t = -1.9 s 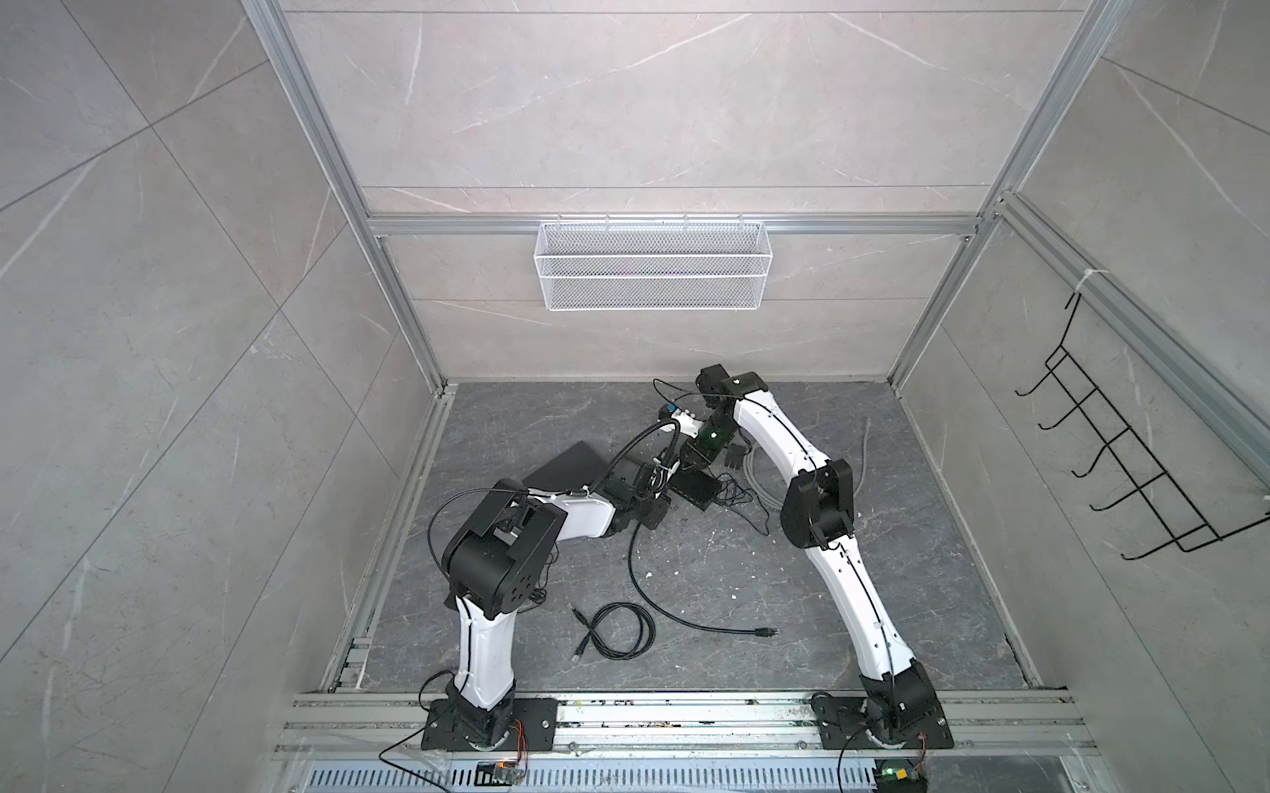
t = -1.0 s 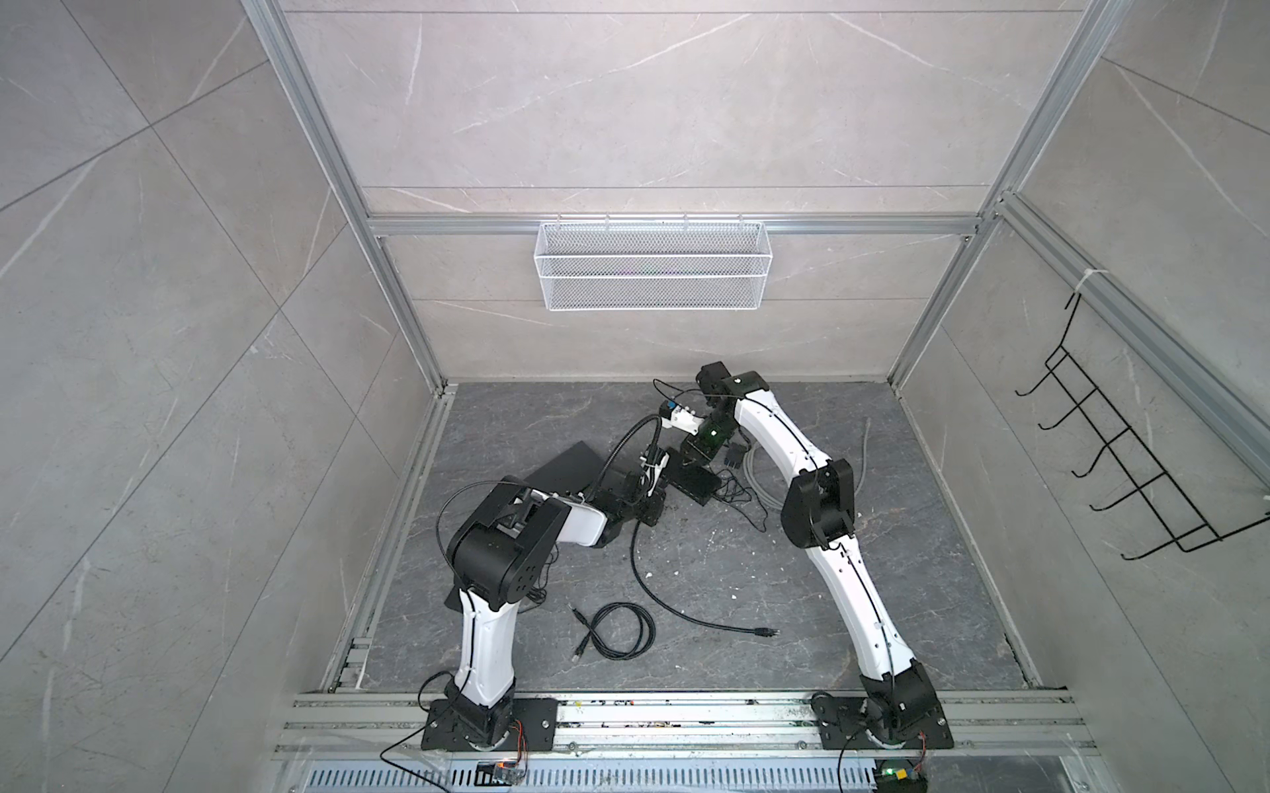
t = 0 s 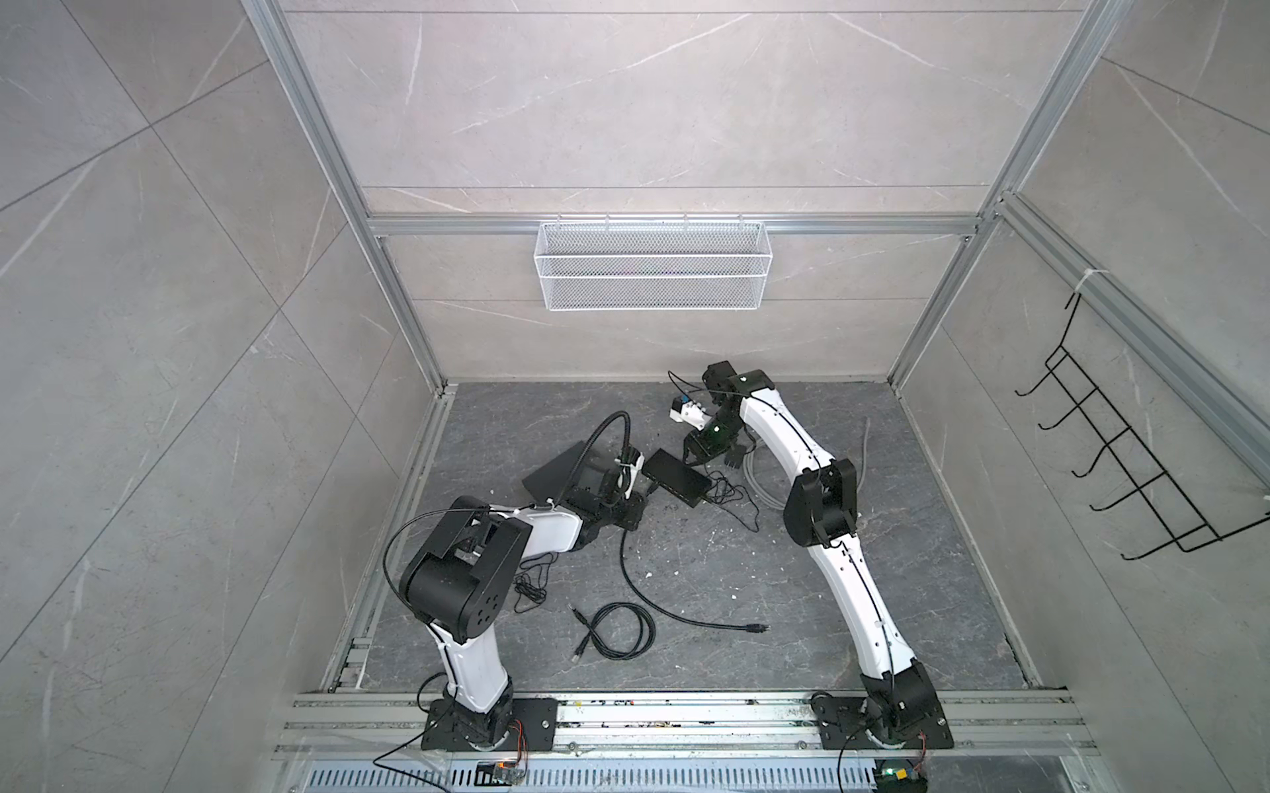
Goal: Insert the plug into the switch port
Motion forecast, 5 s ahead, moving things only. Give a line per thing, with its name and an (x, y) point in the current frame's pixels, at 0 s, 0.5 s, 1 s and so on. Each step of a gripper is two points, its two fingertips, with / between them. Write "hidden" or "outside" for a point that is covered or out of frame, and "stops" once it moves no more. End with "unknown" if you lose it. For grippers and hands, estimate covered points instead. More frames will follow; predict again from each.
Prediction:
long black cable: (655, 605) (657, 607) (663, 605) (663, 605) (664, 605) (666, 606) (666, 606) (676, 599) (697, 589) stops
robot's left gripper: (634, 498)/(646, 502) (643, 504)/(646, 505) (648, 498)/(650, 499) (652, 495)/(654, 496) (658, 494)/(660, 494) (660, 493)/(661, 494) (652, 497)/(654, 497) (648, 482)/(649, 482) (669, 478)/(671, 478) (666, 488)/(678, 487) (659, 478)/(673, 477)
robot's right gripper: (685, 466)/(697, 459) (678, 469)/(691, 462) (679, 476)/(689, 468) (680, 478)/(689, 470) (685, 477)/(692, 468) (686, 478)/(692, 467) (672, 468)/(686, 456) (716, 446)/(741, 439) (823, 441)/(852, 450) (852, 425)/(879, 435) (850, 438)/(866, 443)

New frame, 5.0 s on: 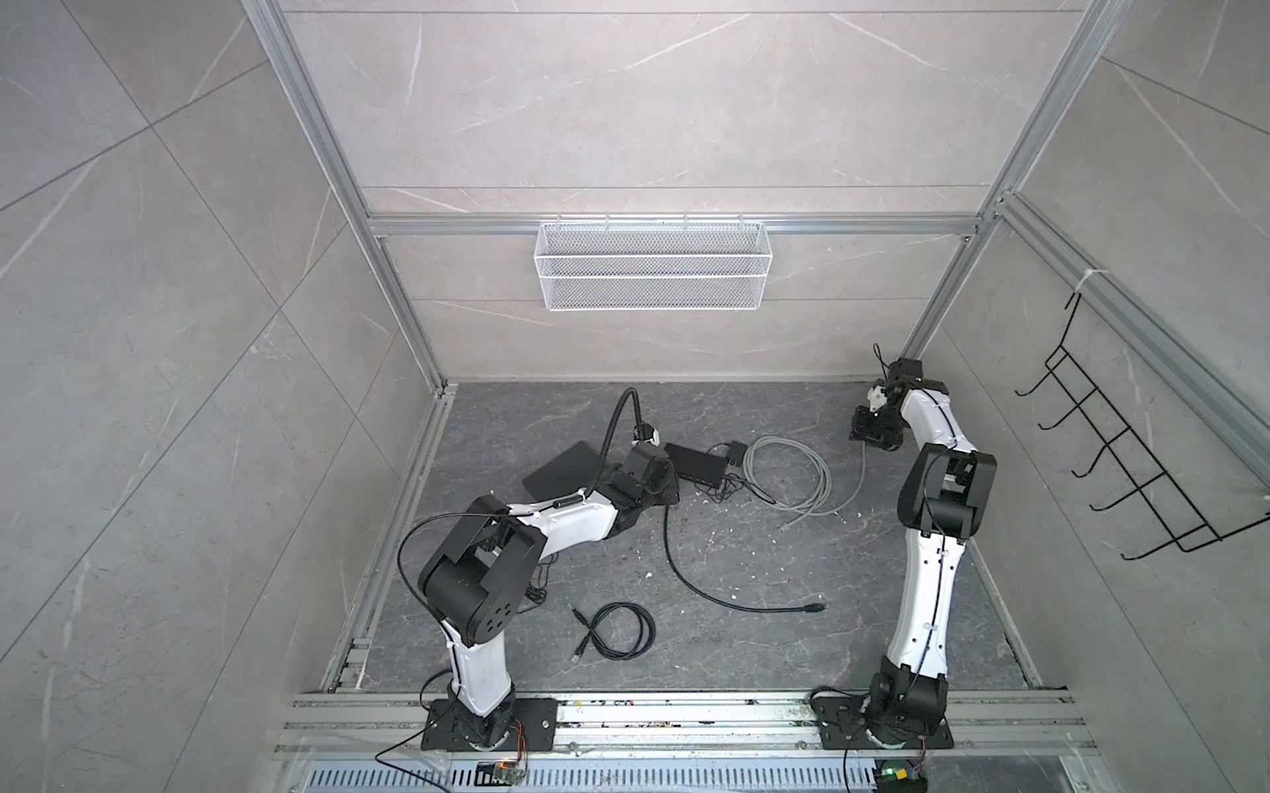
small black network switch: (695, 466) (695, 466) (695, 466) (695, 466) (695, 466) (695, 466) (681, 466) (668, 467) (655, 467) stops
long black cable: (702, 591) (702, 591) (702, 591) (702, 591) (702, 591) (702, 591) (689, 585) (668, 585) (647, 585) (635, 585) (635, 585)
coiled grey ethernet cable: (794, 476) (794, 476) (794, 476) (794, 476) (794, 476) (790, 480) (770, 496) (752, 502) (735, 509) (722, 519) (716, 535)
robot's left gripper: (659, 477)/(672, 476) (653, 456)/(667, 455) (674, 433)/(687, 433) (672, 445)/(685, 445) (672, 446)/(686, 446) (673, 446)/(687, 447) (706, 420)/(719, 419) (737, 427)/(748, 423) (742, 425)/(754, 423) (710, 406)/(718, 411) (729, 434)/(732, 438)
robot's right gripper: (851, 438)/(866, 443) (853, 442)/(861, 444) (841, 426)/(862, 431) (862, 432)/(882, 441) (861, 444)/(865, 446) (854, 441)/(857, 442) (819, 443)/(822, 442) (783, 435)/(785, 434) (758, 443)/(760, 442) (750, 458)/(751, 456) (744, 464)/(746, 462)

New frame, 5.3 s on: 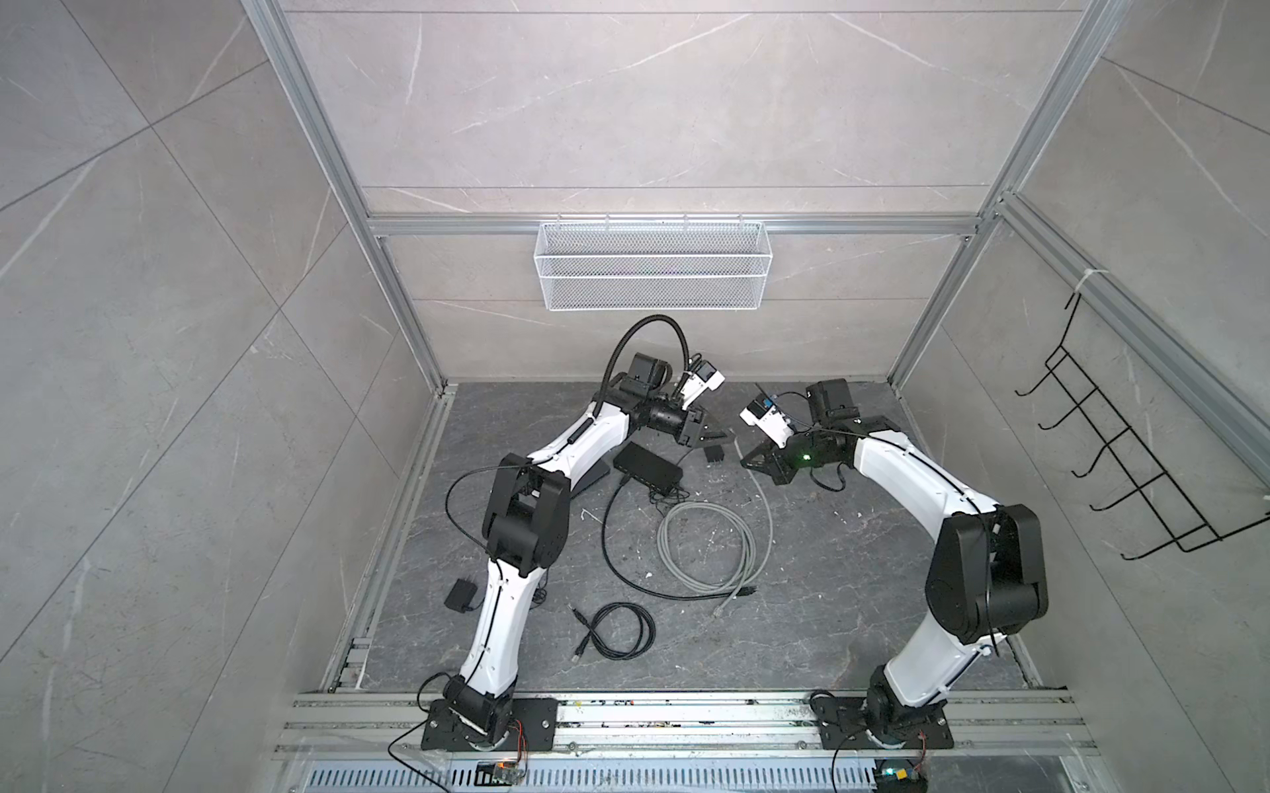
robot's right gripper: (743, 464)/(744, 463) (740, 468)/(741, 467) (738, 470)/(739, 468) (737, 470)/(738, 468) (734, 474)/(754, 458) (737, 465)/(777, 449) (766, 429)/(815, 427) (733, 475)/(763, 462) (721, 475)/(739, 464) (719, 464)/(735, 452) (722, 474)/(736, 462)

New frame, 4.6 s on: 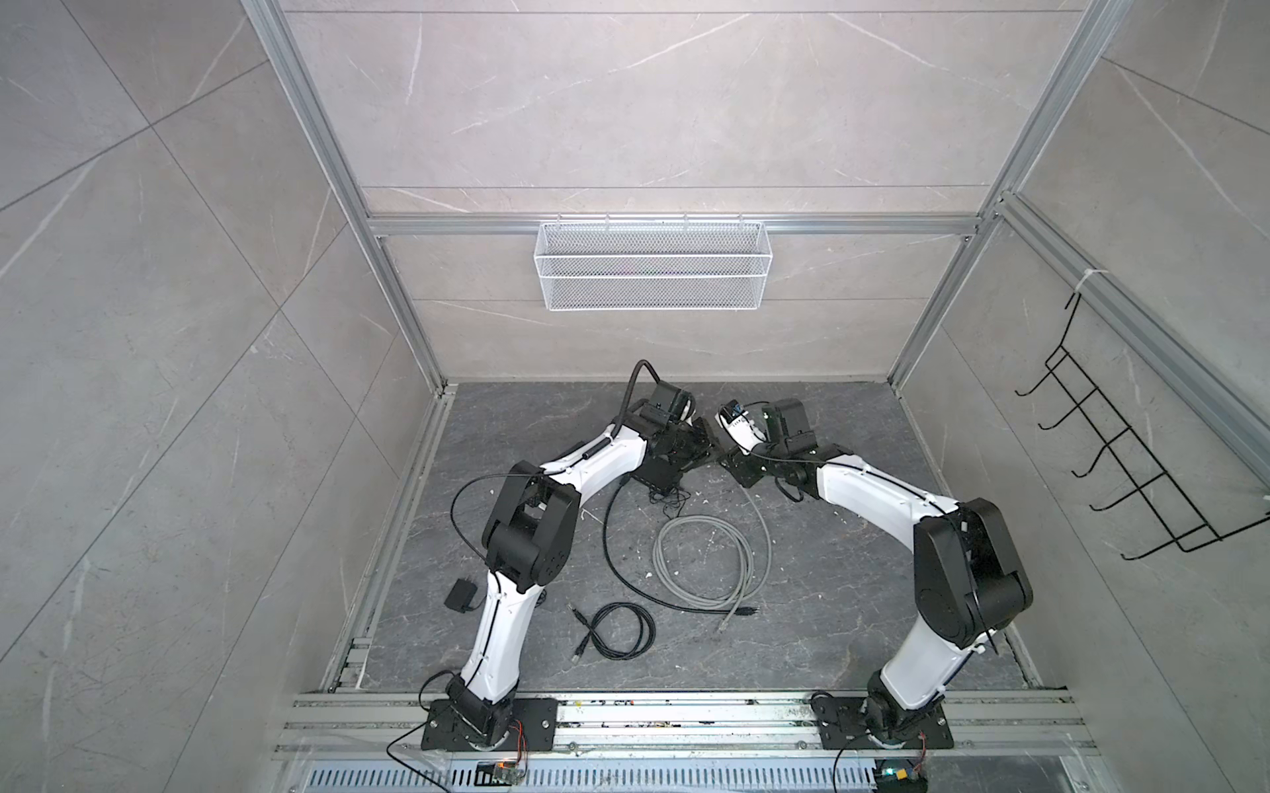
robot's left gripper: (720, 456)/(723, 453) (722, 456)/(725, 453) (723, 456)/(725, 453) (724, 453)/(726, 451) (722, 456)/(725, 453) (721, 456)/(724, 454) (720, 458)/(722, 455) (670, 434)/(677, 426) (630, 445)/(639, 442) (690, 464)/(696, 457) (708, 468)/(715, 460)
robot's right gripper: (719, 462)/(733, 451) (725, 488)/(740, 475) (725, 468)/(742, 453) (722, 466)/(734, 453) (719, 464)/(728, 454) (720, 465)/(728, 456) (721, 465)/(726, 459) (721, 474)/(725, 469) (723, 477)/(725, 474) stops

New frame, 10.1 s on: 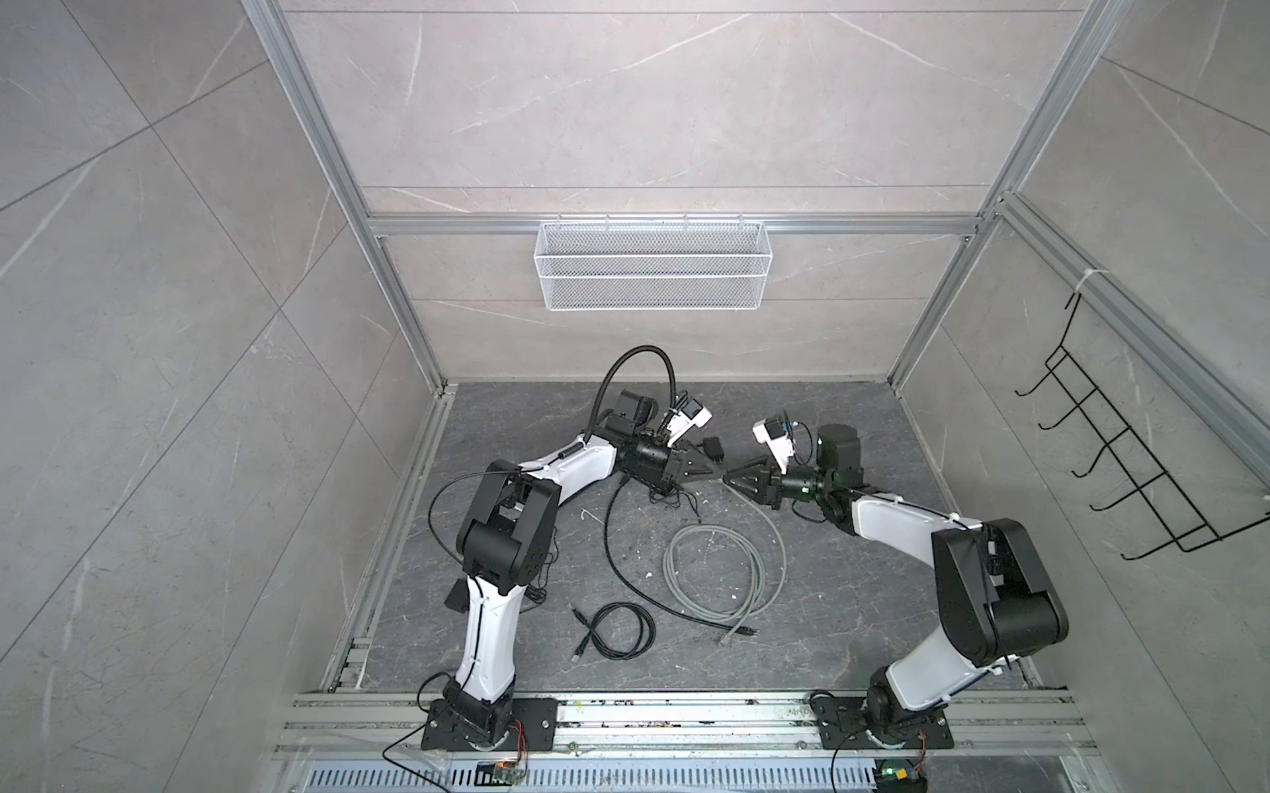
robot's left gripper: (720, 473)/(720, 475) (719, 473)/(720, 474) (719, 475)/(719, 477) (719, 476)/(719, 477) (719, 475)/(719, 476) (719, 475)/(719, 476) (717, 470)/(718, 473) (650, 425)/(660, 424) (620, 455)/(633, 454) (610, 446)/(625, 444) (630, 464)/(643, 460)
robot's right gripper: (723, 480)/(727, 473) (721, 482)/(725, 474) (718, 492)/(721, 483) (719, 485)/(721, 476) (717, 485)/(719, 477) (716, 485)/(717, 480) (716, 486)/(717, 482) stops

